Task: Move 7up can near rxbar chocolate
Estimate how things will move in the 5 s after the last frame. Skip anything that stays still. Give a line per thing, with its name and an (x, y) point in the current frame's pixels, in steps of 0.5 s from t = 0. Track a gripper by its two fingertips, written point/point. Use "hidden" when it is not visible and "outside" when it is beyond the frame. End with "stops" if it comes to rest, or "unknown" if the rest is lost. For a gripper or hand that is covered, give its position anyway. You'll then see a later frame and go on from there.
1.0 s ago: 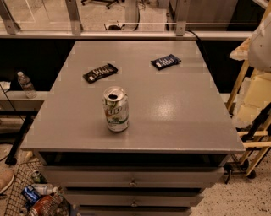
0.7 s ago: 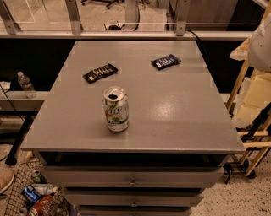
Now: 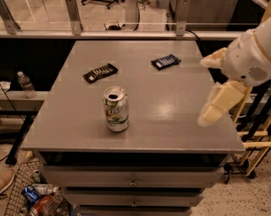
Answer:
silver and green 7up can: (116, 109) (116, 109) (116, 109) (116, 109) (116, 109) (116, 109) (116, 109) (115, 108) (115, 108) (137, 96) (158, 84)
robot gripper: (201, 123)/(201, 62) (167, 122)/(167, 62) (158, 125)/(159, 67) (152, 134)/(155, 79) (145, 141)/(151, 88) (130, 141)/(138, 89) (115, 138)/(126, 86) (105, 126)/(115, 92) (101, 120)/(111, 94) (124, 107)/(133, 82) (147, 94)/(155, 70)

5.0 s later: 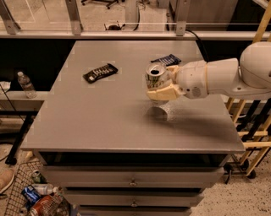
silver and green 7up can: (158, 84) (155, 79) (149, 68) (139, 64) (130, 62) (121, 61) (116, 63) (113, 65) (111, 65) (110, 66) (110, 67)
robot gripper: (147, 94)/(155, 70) (144, 88)/(152, 67) (138, 76)/(146, 57) (128, 70)/(137, 53) (119, 67)/(127, 51) (109, 66)/(119, 51) (105, 67)/(113, 53) (101, 70)/(110, 55) (100, 70)/(109, 55) (97, 73)/(109, 55) (92, 80)/(115, 53)

